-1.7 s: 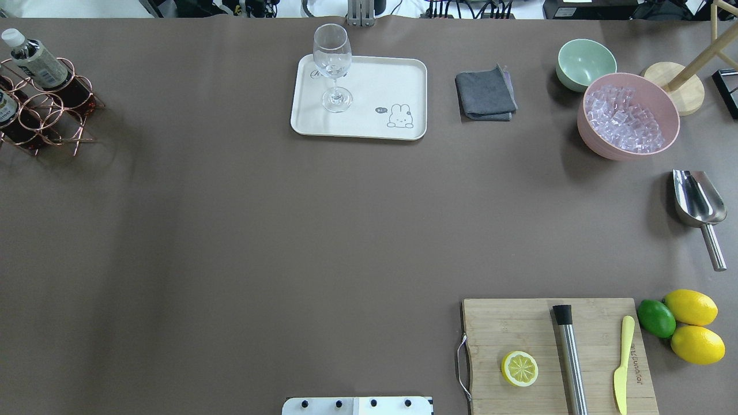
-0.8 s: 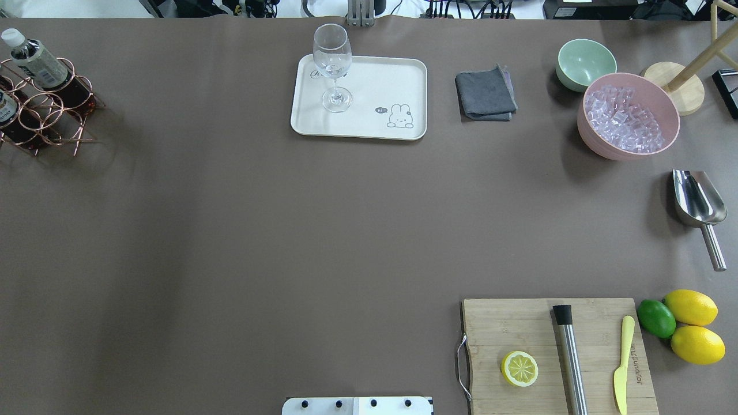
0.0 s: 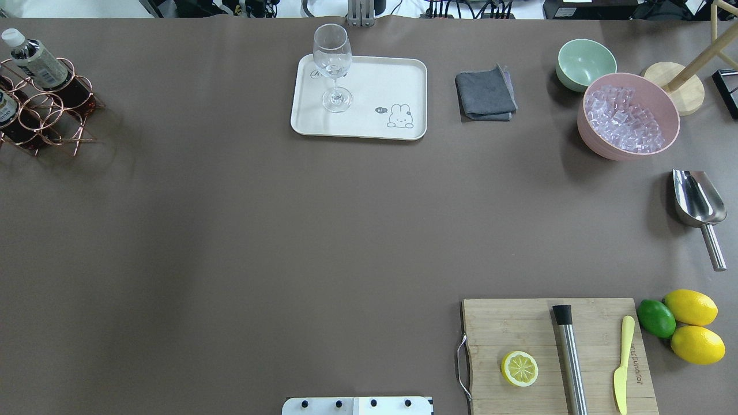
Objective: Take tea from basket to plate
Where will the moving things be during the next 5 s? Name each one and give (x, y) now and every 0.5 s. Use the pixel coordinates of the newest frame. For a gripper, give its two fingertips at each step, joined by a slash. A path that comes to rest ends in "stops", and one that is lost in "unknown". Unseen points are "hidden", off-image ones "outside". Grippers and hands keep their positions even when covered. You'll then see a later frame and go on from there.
copper wire basket: (25, 108) (25, 108) (25, 108) (25, 108) (25, 108) (25, 108) (25, 109) (23, 111) (21, 113) (34, 100) (72, 104)
tea bottle with white cap: (50, 73) (50, 73) (50, 73) (50, 73) (50, 73) (50, 73) (50, 73) (49, 77) (48, 80) (62, 66) (115, 73)
tea bottle with white cap: (8, 113) (8, 113) (8, 113) (8, 113) (8, 113) (8, 113) (8, 113) (5, 117) (2, 121) (13, 106) (54, 107)
tea bottle with white cap: (0, 84) (0, 84) (0, 84) (0, 84) (0, 84) (0, 84) (0, 84) (0, 88) (0, 92) (3, 75) (31, 64)

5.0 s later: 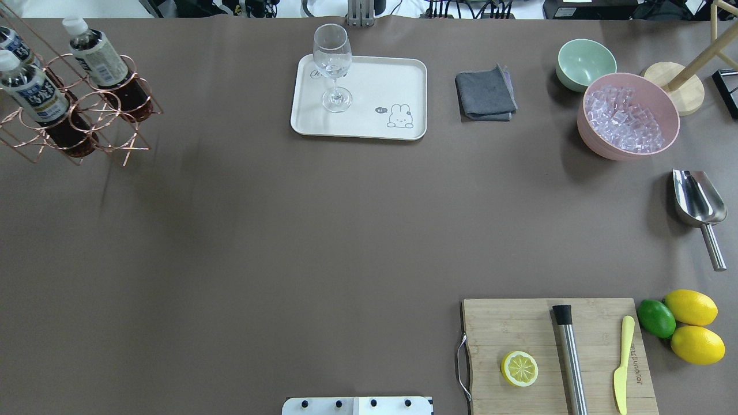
copper wire basket: (68, 103) (146, 123) (224, 146) (299, 182) (327, 197) (345, 208) stops
tea bottle with white cap: (111, 71) (192, 94) (273, 118) (347, 155) (375, 172) (392, 183) stops
tea bottle with white cap: (50, 106) (134, 130) (217, 156) (294, 197) (323, 213) (341, 226) (343, 228) stops
tea bottle with white cap: (26, 62) (103, 85) (180, 110) (254, 151) (282, 168) (301, 180) stops
robot's left gripper: outside (74, 15)/(71, 28) (183, 52)/(180, 65) (274, 104)/(272, 117) (321, 136)/(320, 149) (338, 146)/(337, 159) (340, 149)/(340, 162) stops
robot's right gripper: outside outside outside outside outside outside (730, 136)/outside (646, 100)/(677, 82) (534, 119)/(567, 100) (482, 144)/(516, 118) (428, 154)/(464, 125)

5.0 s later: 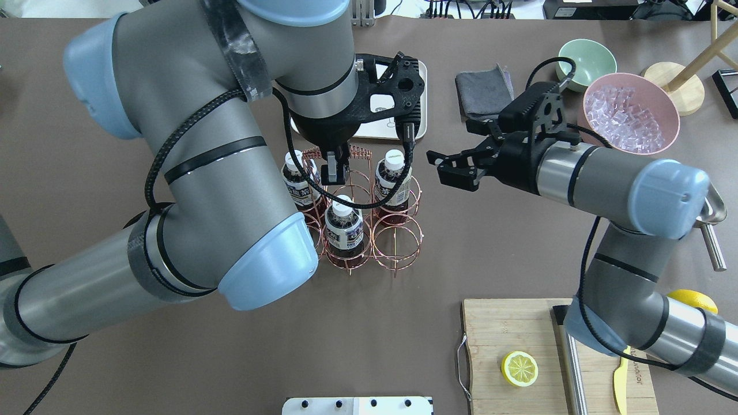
tea bottle with white cap: (393, 188) (393, 188) (392, 187) (390, 183) (390, 182) (392, 188) (391, 186) (391, 178) (393, 155) (404, 124) (427, 78)
robot's right gripper: (431, 154)/(467, 125) (392, 164)/(430, 136) (379, 183)/(416, 155) (368, 176)/(397, 154) (373, 162)/(393, 147) (373, 160)/(400, 141) (375, 164)/(404, 143) (380, 160)/(398, 148) (384, 137)/(399, 127) (396, 79)/(412, 69) (425, 30)/(442, 21)

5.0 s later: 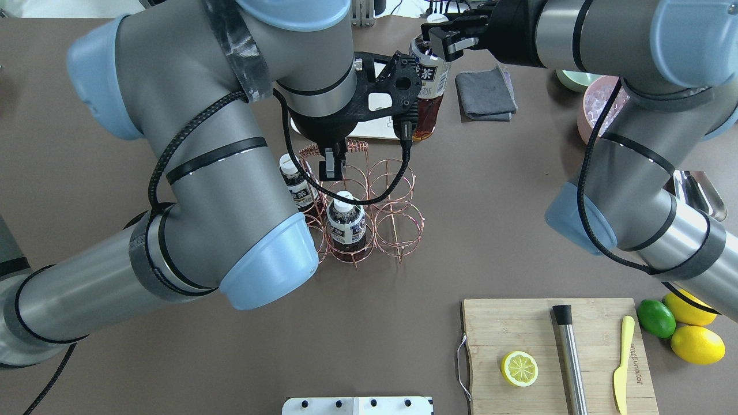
copper wire basket: (349, 205) (349, 206) (351, 199) (354, 192) (323, 170) (265, 142) (188, 112) (122, 97) (69, 99) (49, 99) (43, 106)
tea bottle with white cap: (428, 81) (418, 36) (410, 48) (402, 65) (398, 73) stops
tea bottle with white cap: (347, 225) (346, 226) (348, 218) (350, 209) (318, 186) (257, 153) (177, 120) (106, 102) (50, 102) (28, 102) (20, 109)
tea bottle with white cap: (300, 188) (300, 187) (303, 176) (306, 165) (274, 140) (215, 107) (140, 75) (73, 60) (22, 65) (7, 71) (3, 82)
robot's left gripper: (339, 149)/(338, 162) (339, 149)/(339, 161) (338, 149)/(338, 162) (331, 137)/(330, 150) (295, 102)/(294, 115) (223, 51)/(222, 64) (125, 9)/(123, 22) outside/(27, 6) outside outside outside
robot's right gripper: (423, 32)/(440, 23) outside outside (396, 28)/(410, 21) (395, 36)/(410, 28) (383, 37)/(421, 19) (378, 29)/(423, 14) (446, 36)/(497, 26) (561, 29)/(622, 21) (692, 76)/outside outside

